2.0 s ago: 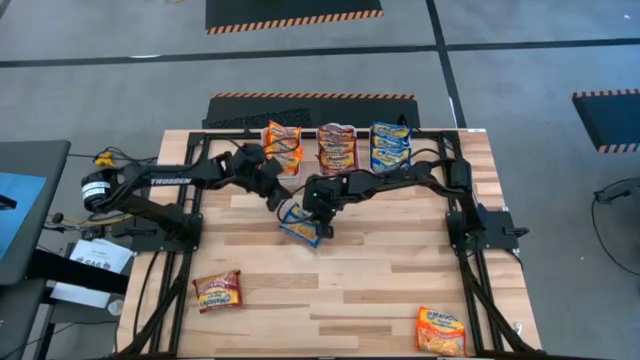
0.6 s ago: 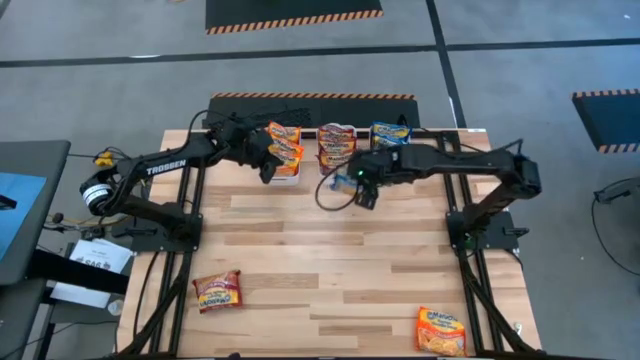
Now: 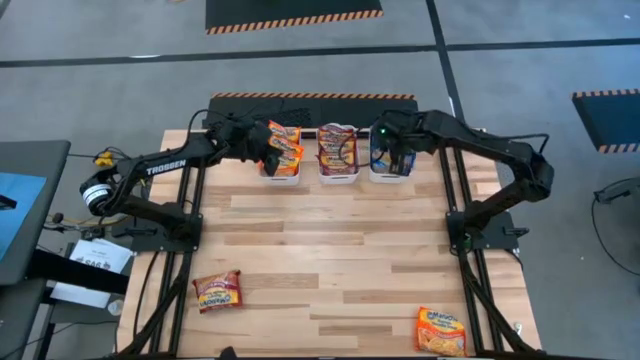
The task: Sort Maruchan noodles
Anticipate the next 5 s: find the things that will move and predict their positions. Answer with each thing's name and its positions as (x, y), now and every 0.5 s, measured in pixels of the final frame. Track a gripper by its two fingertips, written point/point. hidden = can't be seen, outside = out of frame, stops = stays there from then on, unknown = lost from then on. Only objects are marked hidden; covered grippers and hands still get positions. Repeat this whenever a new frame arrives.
robot's right gripper: (396, 145)/(396, 145) (399, 147)/(399, 147) (397, 140)/(397, 140) (400, 148)/(400, 148) (393, 139)/(393, 139) (394, 154)/(394, 153) (402, 156)/(402, 156) (396, 169)/(396, 169) (393, 171)/(393, 170) (397, 176)/(396, 169) (400, 176)/(399, 164)

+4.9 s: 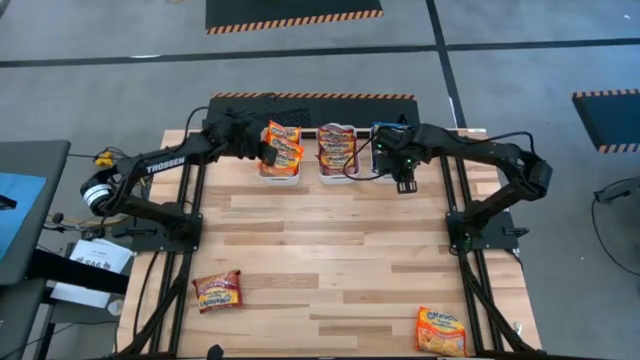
robot's left gripper: (276, 149)/(276, 149) (277, 151)/(279, 153) (269, 141)/(274, 144) (232, 184)/(237, 188) (227, 211)/(231, 216) (219, 235)/(219, 243) (214, 250)/(217, 262) (212, 285)/(214, 298) (214, 308)/(217, 321) (221, 311)/(225, 323) (216, 320)/(219, 333)
robot's right gripper: (399, 176)/(397, 163) (409, 171)/(409, 158) (415, 167)/(417, 154) (415, 183)/(420, 172) (408, 199)/(415, 188) (400, 216)/(409, 204) (383, 229)/(390, 217) stops

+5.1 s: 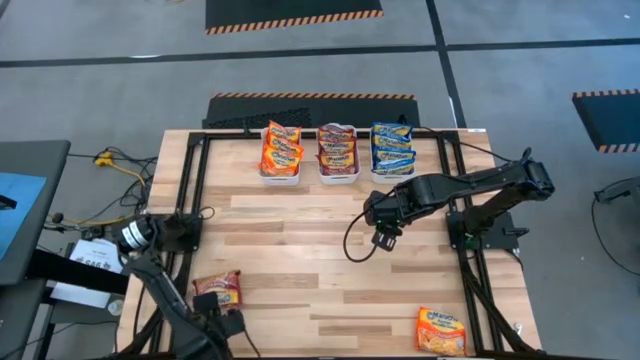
dark red noodle packet: (218, 291) (218, 291) (217, 289) (216, 287) (219, 286) (225, 268) (242, 245) (251, 243) (256, 255) (262, 258) (272, 259)
robot's left gripper: (216, 319)/(218, 332) (218, 317)/(221, 329) (219, 302)/(224, 312) (216, 291)/(221, 300) (222, 296)/(222, 296) (223, 277)/(223, 277) (239, 253)/(239, 253) (241, 247)/(241, 247) (254, 265)/(254, 265) (252, 266)/(252, 266) (266, 269)/(266, 269)
robot's right gripper: (382, 229)/(388, 216) (381, 226)/(388, 213) (379, 226)/(386, 214) (379, 226)/(385, 214) (377, 226)/(383, 214) (369, 224)/(376, 213) (362, 224)/(370, 213) (350, 221)/(357, 210) (329, 199)/(336, 190) (307, 214)/(309, 203) (291, 227)/(291, 216)

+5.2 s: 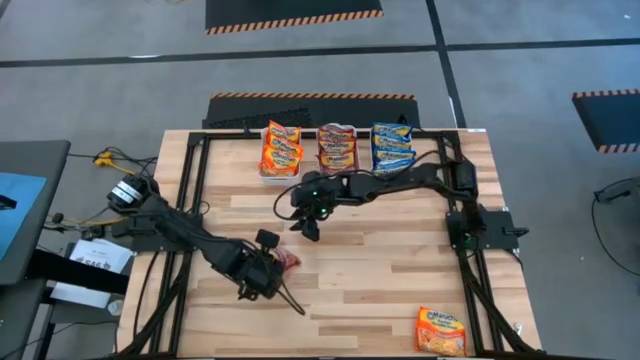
dark red noodle packet: (276, 260) (285, 252) (287, 251) (289, 248) (294, 245) (303, 242) (299, 249) (295, 253) stops
robot's left gripper: (272, 265)/(272, 265) (280, 255)/(280, 255) (286, 255)/(286, 255) (288, 251)/(288, 251) (277, 241)/(277, 241) (271, 244)/(271, 244) (256, 242)/(256, 242) (254, 249)/(254, 249) (248, 252)/(248, 252) (256, 235)/(256, 235) (263, 223)/(263, 223)
robot's right gripper: (289, 231)/(289, 220) (292, 259)/(291, 248) (288, 256)/(288, 246) (293, 252)/(293, 252) (308, 252)/(308, 252) (311, 250)/(311, 250) (297, 259)/(298, 257) (291, 262)/(298, 257) (293, 243)/(298, 238) (287, 223)/(284, 215) (296, 229)/(290, 218)

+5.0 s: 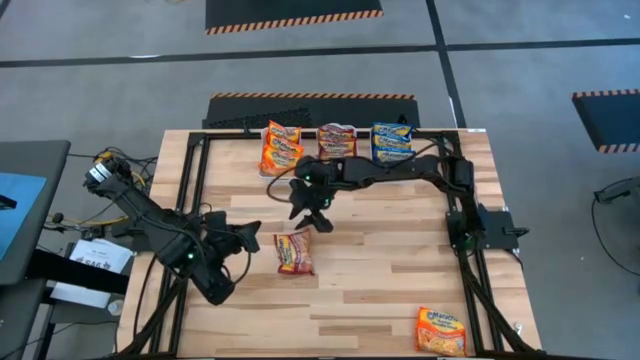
dark red noodle packet: (294, 253) (295, 254) (296, 256) (296, 257) (292, 256) (298, 246) (305, 223) (312, 198) (321, 174) (331, 150) (330, 147)
robot's left gripper: (263, 223)/(263, 223) (262, 223)/(262, 223) (261, 225)/(261, 225) (260, 225)/(260, 225) (259, 227)/(259, 227) (258, 226)/(258, 226) (252, 220)/(252, 220) (246, 213)/(246, 213) (241, 191)/(241, 191) (237, 180)/(237, 180) (237, 183)/(237, 183)
robot's right gripper: (296, 229)/(290, 218) (290, 234)/(285, 220) (291, 242)/(289, 229) (299, 248)/(297, 235) (301, 245)/(301, 243) (305, 236)/(305, 235) (308, 212)/(308, 211) (316, 182)/(317, 182) (332, 137)/(333, 137) (328, 147)/(328, 146) (326, 144)/(326, 144)

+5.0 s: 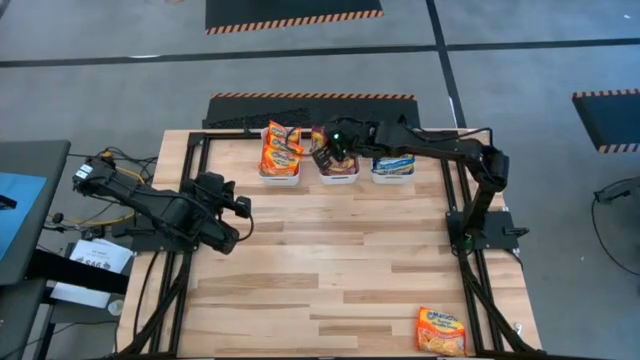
dark red noodle packet: (330, 147) (329, 150) (329, 154) (330, 157) (332, 159) (334, 160) (336, 162) (337, 163) stops
robot's right gripper: (326, 144)/(326, 144) (327, 148)/(328, 148) (328, 146)/(328, 146) (329, 155)/(330, 155) (337, 172)/(338, 171) (344, 173)/(345, 172) (352, 177)/(353, 176) (349, 178)/(353, 174) (351, 179)/(358, 171) (353, 176)/(360, 168) (352, 181)/(359, 173)

